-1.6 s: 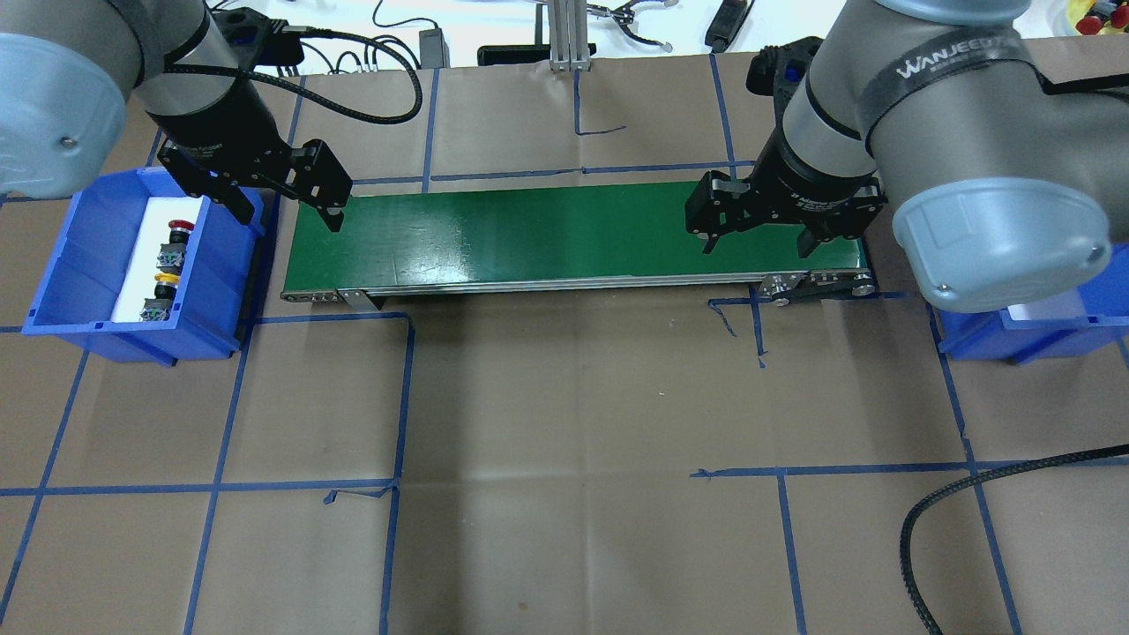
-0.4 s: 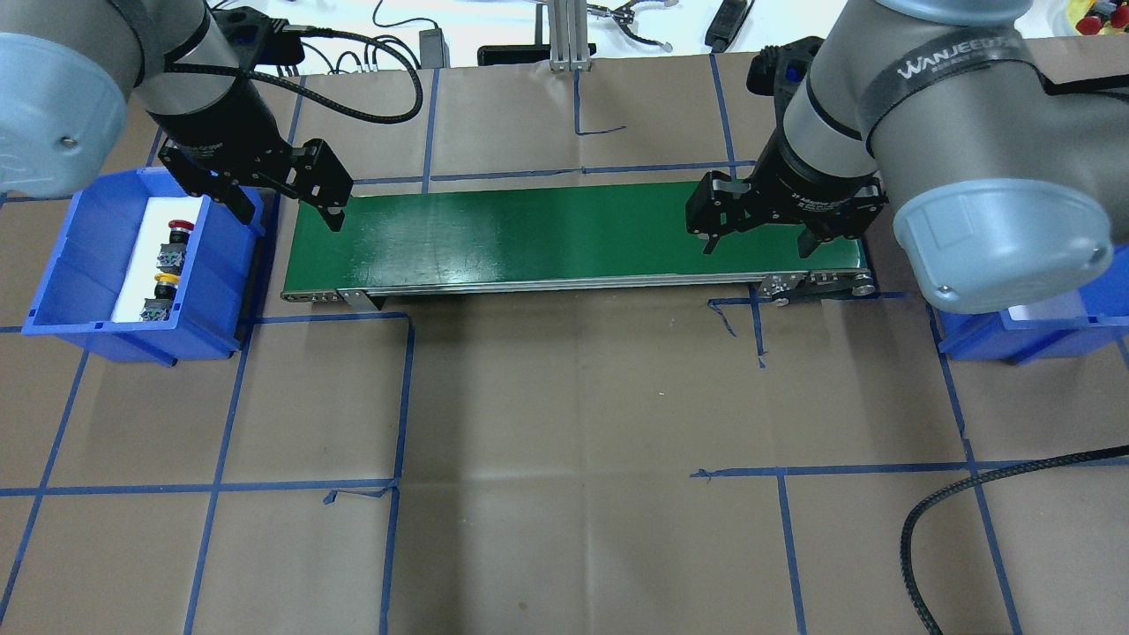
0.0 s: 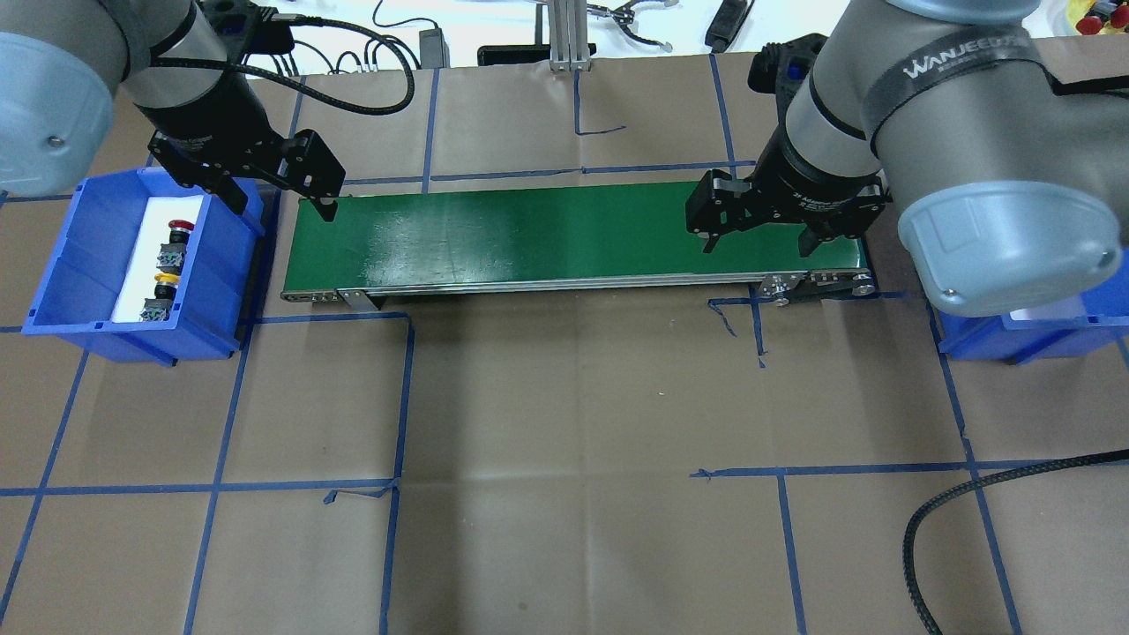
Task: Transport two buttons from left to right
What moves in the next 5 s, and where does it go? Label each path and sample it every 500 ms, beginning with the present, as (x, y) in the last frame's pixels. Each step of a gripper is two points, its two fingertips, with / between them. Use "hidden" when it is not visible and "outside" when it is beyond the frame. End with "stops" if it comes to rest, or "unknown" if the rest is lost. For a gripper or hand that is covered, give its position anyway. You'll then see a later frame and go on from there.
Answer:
yellow-capped push button: (161, 296) (161, 296) (161, 296) (161, 296) (161, 296) (161, 296) (161, 296) (160, 296) (142, 290) (98, 263) (62, 237)
robot's left gripper: (246, 209)/(328, 214) (155, 199)/(238, 195) (51, 222)/(130, 219) (21, 235)/(92, 235) (63, 247)/(128, 248) (116, 283)/(176, 285) (137, 303)/(194, 304) (147, 306)/(192, 307) (146, 302)/(173, 302) (112, 279)/(141, 280) (47, 240)/(79, 239)

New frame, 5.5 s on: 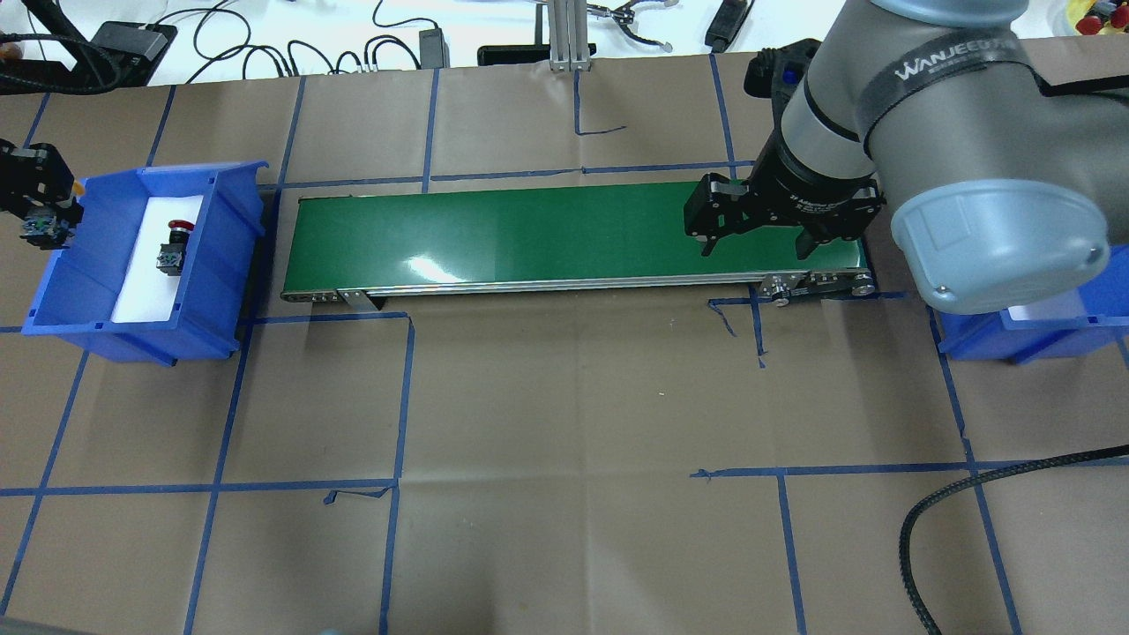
yellow-capped push button: (53, 215) (179, 194) (248, 209) (317, 224) (374, 237) (392, 243) (407, 241) (429, 240) (445, 238) (459, 238) (480, 238)
robot's left gripper: (47, 221)/(81, 216) (172, 198)/(205, 192) (295, 211)/(327, 205) (354, 235)/(382, 231) (359, 245)/(390, 241) (328, 222)/(391, 213) (286, 180)/(357, 170) (217, 156)/(290, 149) (112, 177)/(182, 173) (65, 210)/(129, 207) (111, 243)/(172, 240)

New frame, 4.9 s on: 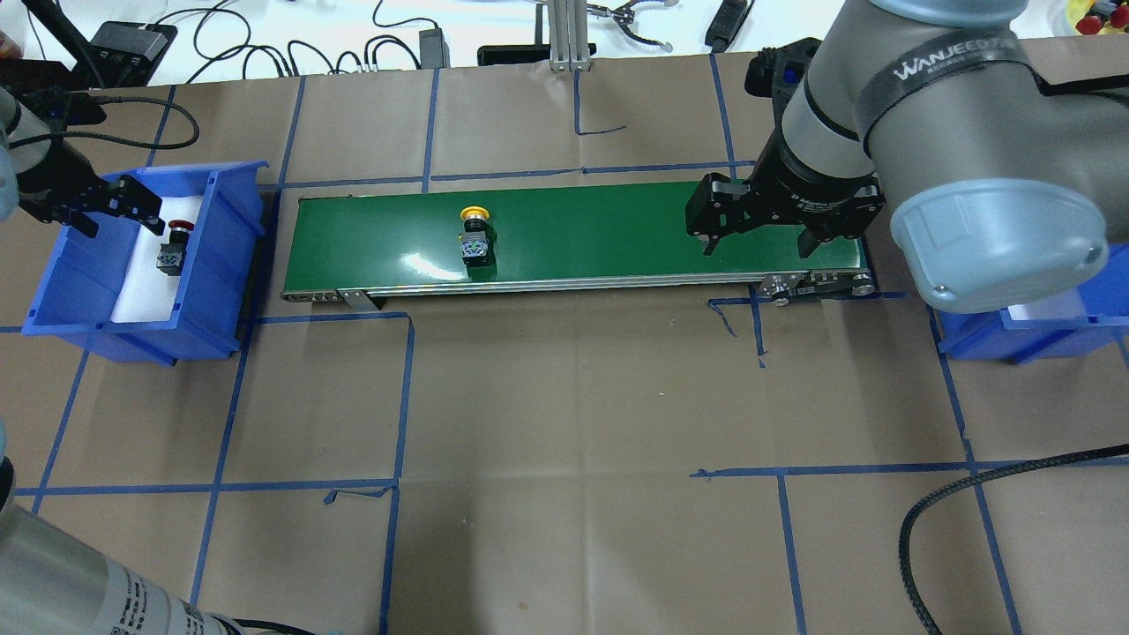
yellow-capped push button: (476, 238) (494, 236) (512, 235) (528, 234) (545, 234) (561, 233) (578, 232) (594, 231) (609, 230) (625, 229) (647, 229)
red-capped push button: (175, 247) (174, 247) (173, 247) (153, 231) (125, 209) (97, 186) (159, 168) (219, 172) (268, 188) (316, 203) (336, 227)
robot's left gripper: (100, 235)/(162, 233) (137, 262)/(195, 259) (144, 263)/(199, 261) (161, 262)/(189, 261) (133, 233)/(159, 233) (80, 201)/(108, 201) (136, 184)/(165, 183) (233, 174)/(263, 172) (294, 192)/(324, 190) (321, 228)/(348, 226) (330, 245)/(356, 243)

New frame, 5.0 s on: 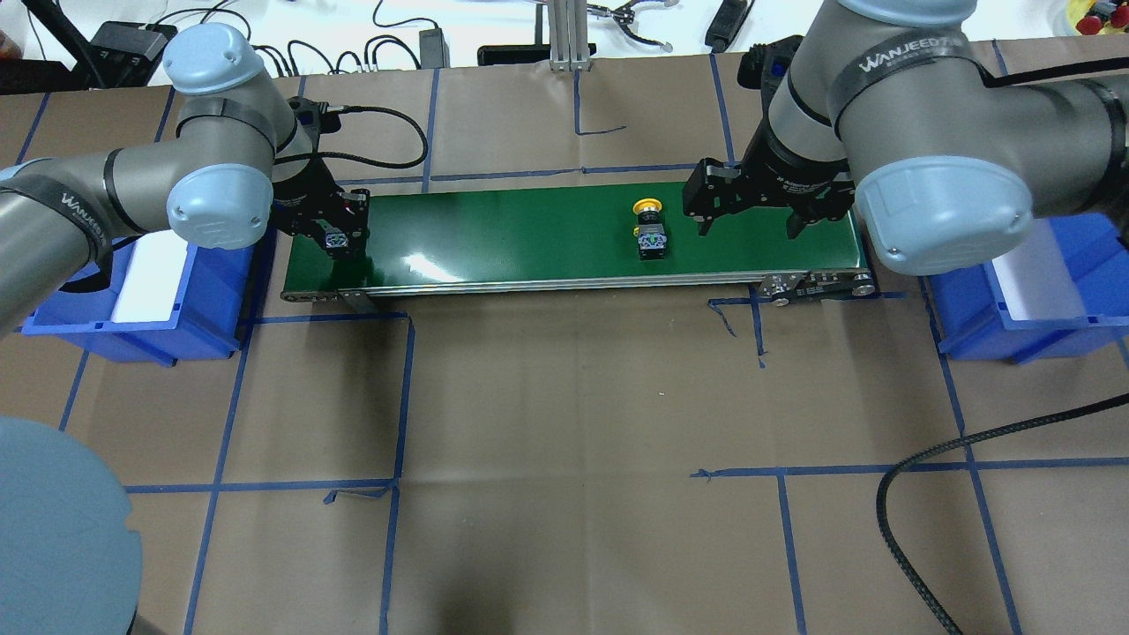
yellow-capped push button: (649, 229) (664, 228) (680, 228) (696, 228) (714, 226) (749, 211) (812, 173) (923, 158) (1049, 169) (1067, 226) (1038, 254)
red-capped push button: (337, 229) (355, 233) (373, 236) (390, 235) (406, 234) (421, 233) (436, 233) (447, 232) (460, 231) (481, 231) (496, 229)
robot's left gripper: (329, 245)/(357, 243) (296, 222)/(359, 217) (262, 210)/(334, 204) (237, 223)/(318, 216) stops
robot's right gripper: (705, 227)/(786, 231) (703, 195)/(780, 200) (693, 178)/(763, 183) (688, 201)/(754, 206) (691, 227)/(754, 230) (701, 232)/(749, 232) (766, 185)/(798, 184) (941, 148)/(979, 147) (1065, 187)/(1103, 183) (1046, 235)/(1079, 229) (1020, 263)/(1050, 257)

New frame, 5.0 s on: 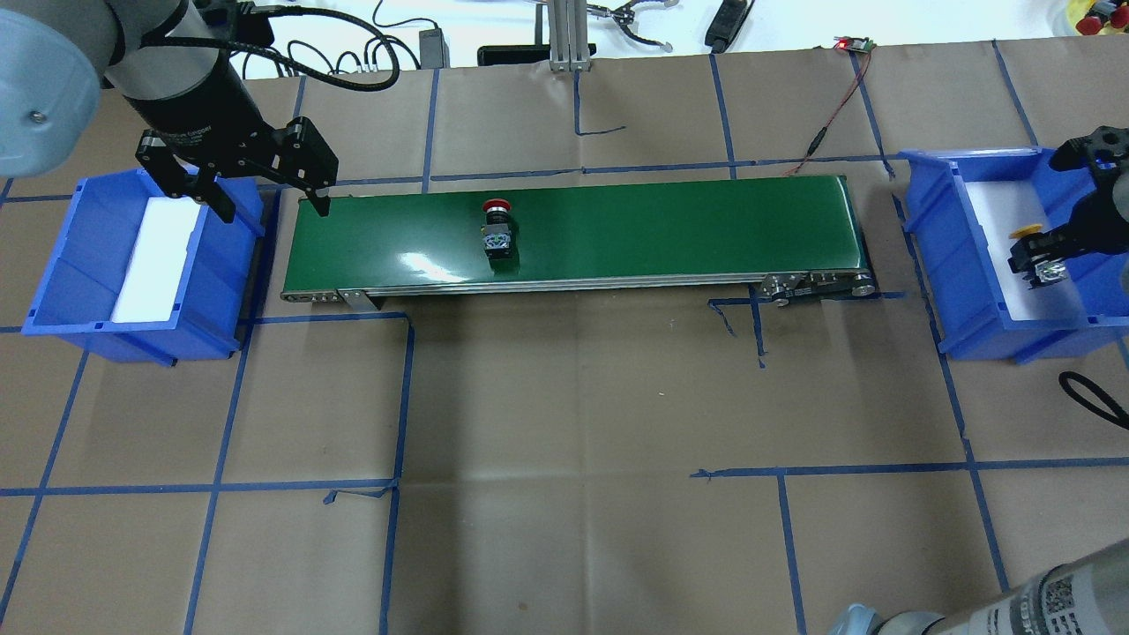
yellow-capped push button: (1036, 256) (1024, 271) stops
red-capped push button: (497, 229) (510, 229) (526, 229) (540, 227) (555, 227) (570, 226) (585, 226) (599, 226) (612, 225) (625, 224) (643, 224)
robot's right gripper: (1018, 264)/(1048, 259) (1004, 282)/(1032, 276) (998, 278)/(1051, 269) (1032, 235)/(1104, 222) (1046, 171)/(1127, 165) (931, 119)/(1016, 115) (767, 141)/(852, 134) (732, 164)/(813, 160) (723, 164)/(802, 160) (696, 177)/(771, 176) (683, 189)/(754, 189)

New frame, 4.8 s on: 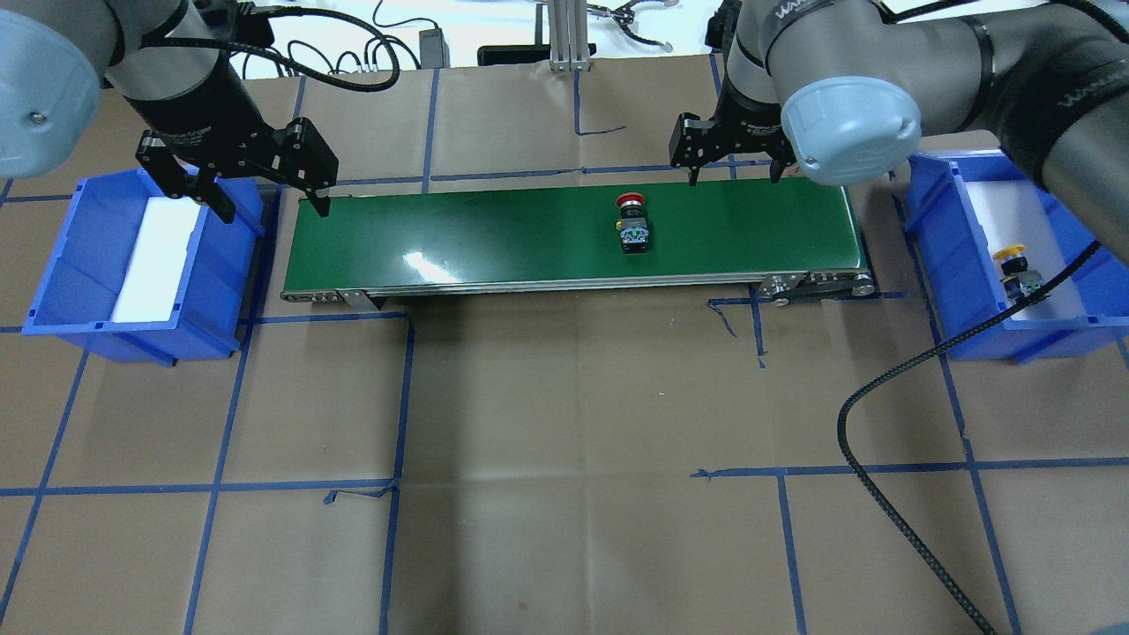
red-capped push button: (632, 224) (654, 223) (674, 222) (685, 219) (697, 217) (727, 201) (826, 168) (970, 157) (1055, 165) (1039, 183) (1010, 199)
robot's right gripper: (687, 182)/(760, 181) (672, 190)/(742, 191) (654, 205)/(719, 207) (659, 231)/(722, 233) (669, 238)/(720, 239) (702, 219)/(730, 220) (814, 179)/(847, 179) (989, 174)/(1024, 173) (1051, 192)/(1083, 187) (1027, 205)/(1055, 200) (996, 222)/(1022, 218)

